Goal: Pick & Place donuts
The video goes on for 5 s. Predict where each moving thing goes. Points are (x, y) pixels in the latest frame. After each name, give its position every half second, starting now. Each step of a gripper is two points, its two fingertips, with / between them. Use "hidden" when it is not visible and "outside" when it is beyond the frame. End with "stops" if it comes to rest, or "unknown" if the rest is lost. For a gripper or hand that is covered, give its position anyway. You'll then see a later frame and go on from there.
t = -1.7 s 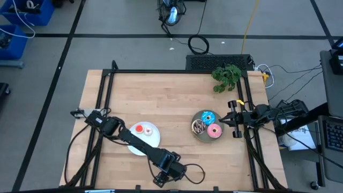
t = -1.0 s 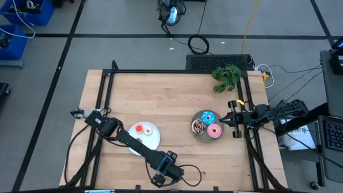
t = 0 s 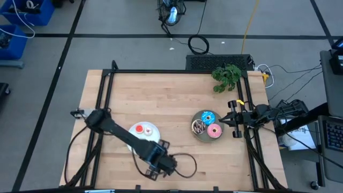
robot's left gripper: (163, 158)/(160, 165) (152, 133)/(151, 140) (151, 139)/(151, 145) (151, 140)/(151, 148) (151, 137)/(150, 149) (144, 132)/(143, 134) (132, 111)/(132, 112) (127, 113)/(127, 113) (132, 113)/(132, 113) (134, 115)/(134, 115) (135, 117)/(135, 117)
robot's right gripper: (219, 121)/(219, 121) (219, 121)/(219, 121) (220, 120)/(220, 120) (220, 120)/(220, 120) (220, 120)/(220, 120) (220, 120)/(220, 120) (219, 116)/(219, 116) (220, 117)/(220, 117) (218, 115)/(218, 115) stops

